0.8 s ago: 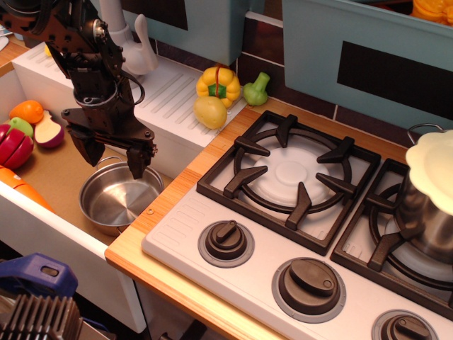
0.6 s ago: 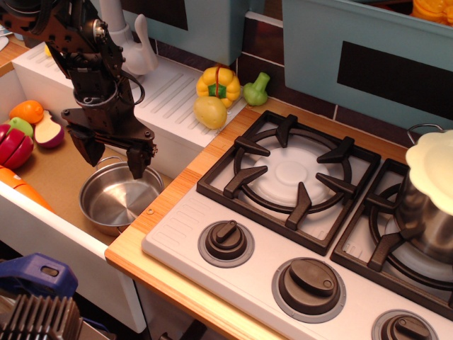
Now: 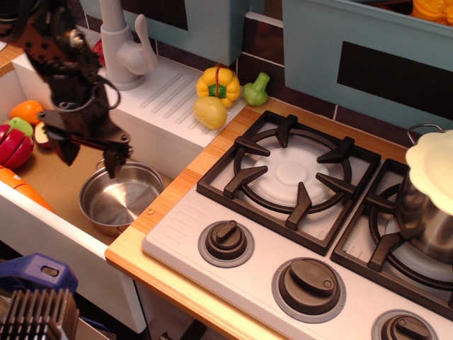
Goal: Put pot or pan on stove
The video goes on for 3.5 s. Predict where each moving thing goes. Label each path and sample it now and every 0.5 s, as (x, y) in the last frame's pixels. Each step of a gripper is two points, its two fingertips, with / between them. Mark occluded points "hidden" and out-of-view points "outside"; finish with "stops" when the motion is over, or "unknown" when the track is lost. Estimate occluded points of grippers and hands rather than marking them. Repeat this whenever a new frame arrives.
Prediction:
small steel pot: (122, 198) (122, 198) (121, 198) (118, 194) (108, 167) (156, 122) (228, 127) (270, 129)
black robot gripper: (69, 165)/(113, 178) (55, 183)/(96, 194) (64, 201)/(93, 207) (70, 201)/(86, 204) (66, 172)/(74, 175) (109, 132)/(117, 133) (174, 139)/(184, 138) (215, 148)/(225, 144)

